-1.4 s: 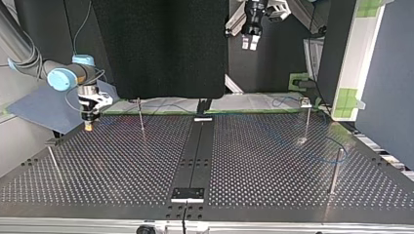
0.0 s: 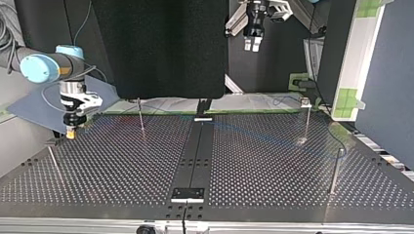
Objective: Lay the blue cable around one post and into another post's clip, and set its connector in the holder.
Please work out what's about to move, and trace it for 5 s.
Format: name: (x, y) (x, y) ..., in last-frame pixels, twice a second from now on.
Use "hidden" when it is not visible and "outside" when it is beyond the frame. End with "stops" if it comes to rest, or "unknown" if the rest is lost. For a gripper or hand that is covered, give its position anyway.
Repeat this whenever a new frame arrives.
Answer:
blue cable with connector: (222, 125) (219, 123) (216, 121) (213, 119) stops
robot's left gripper: (251, 48) (253, 49) (254, 50) (254, 51) (255, 52) (257, 53) (258, 55) (258, 56) stops
robot's right gripper: (80, 137) (67, 138) (59, 135) (61, 133) (59, 132) (51, 137) (48, 135) (52, 136) (54, 137) (57, 140) (58, 141)

